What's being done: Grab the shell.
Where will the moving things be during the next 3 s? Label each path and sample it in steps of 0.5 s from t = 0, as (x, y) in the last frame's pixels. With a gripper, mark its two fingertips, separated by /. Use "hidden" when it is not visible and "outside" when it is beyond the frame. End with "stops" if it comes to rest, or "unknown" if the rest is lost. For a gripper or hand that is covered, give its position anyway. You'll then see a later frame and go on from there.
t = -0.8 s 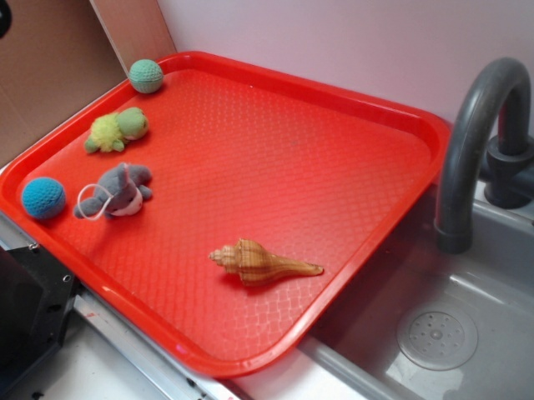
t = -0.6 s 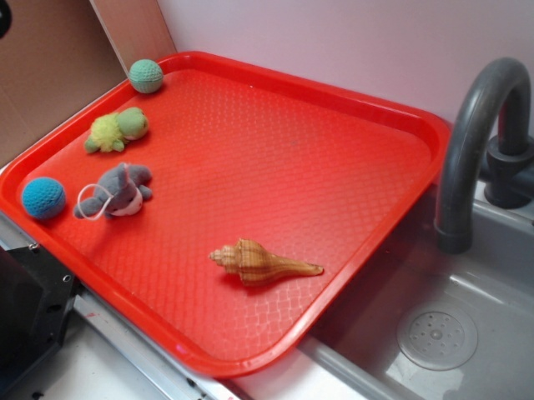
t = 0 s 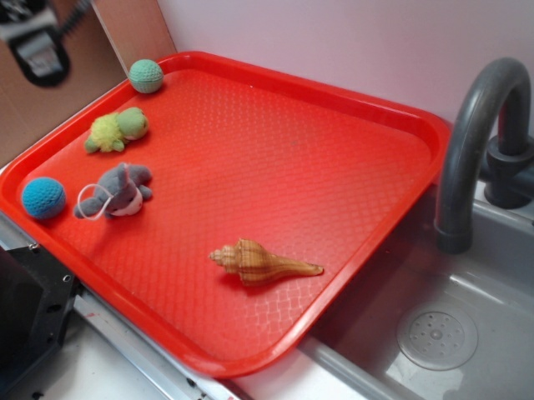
tan spiral seashell: (260, 263) (260, 263) (260, 263) (261, 264) (263, 266) (226, 159) (204, 95)
robot's right gripper: (54, 33)/(66, 66) (181, 99)/(159, 159) (227, 186)/(214, 248) (261, 246)/(249, 308) (261, 265)/(251, 315) (248, 201)/(252, 245) (141, 33)/(165, 48)

